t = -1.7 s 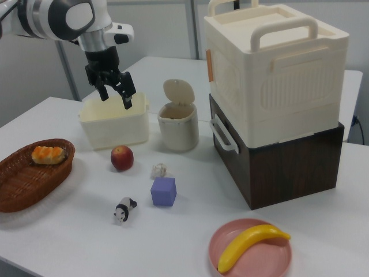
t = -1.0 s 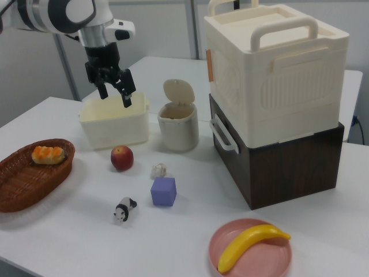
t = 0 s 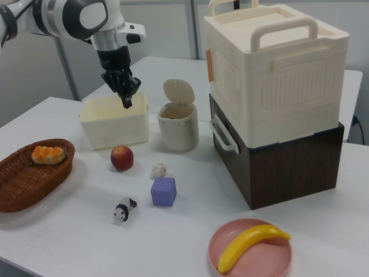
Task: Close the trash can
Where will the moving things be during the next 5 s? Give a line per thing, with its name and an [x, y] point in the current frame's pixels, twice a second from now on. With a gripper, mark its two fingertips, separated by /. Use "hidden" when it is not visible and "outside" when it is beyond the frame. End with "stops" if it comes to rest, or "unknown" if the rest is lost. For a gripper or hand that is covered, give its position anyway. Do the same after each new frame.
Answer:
gripper: [129, 107]/[129, 107] [131, 82]/[130, 82] [152, 68]/[152, 68] [172, 66]/[172, 66] [178, 73]/[178, 73] [178, 70]/[178, 70] [178, 71]/[178, 71] [179, 69]/[179, 69] [177, 72]/[176, 72] [178, 77]/[178, 77] [178, 77]/[178, 76]

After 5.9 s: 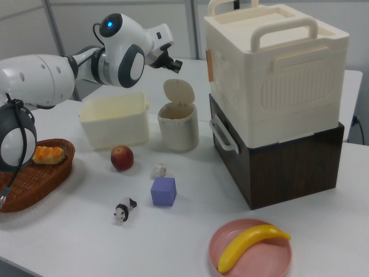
beige trash can lid: [179, 92] [179, 92] [179, 92] [179, 93] [179, 94] [178, 95] [178, 96] [178, 98] [178, 101] [178, 104] [178, 107]
gripper: [178, 71]/[178, 71] [180, 74]/[180, 74] [180, 75]/[180, 75] [181, 77]/[181, 77] [181, 80]/[180, 80] [177, 83]/[177, 83] [174, 88]/[174, 88] [173, 90]/[173, 90] [172, 94]/[171, 94] [172, 102]/[172, 102] [172, 108]/[172, 108]

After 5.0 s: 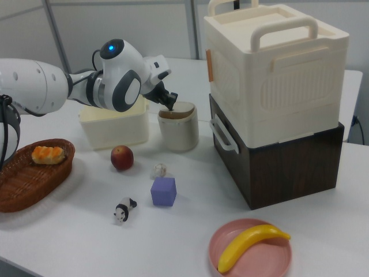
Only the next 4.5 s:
gripper: [172, 107]/[172, 107] [172, 113]/[171, 113] [172, 116]/[171, 116] [172, 114]/[172, 114] [162, 93]/[162, 93] [137, 98]/[124, 95] [128, 112]/[104, 106] [124, 112]/[104, 104] stops

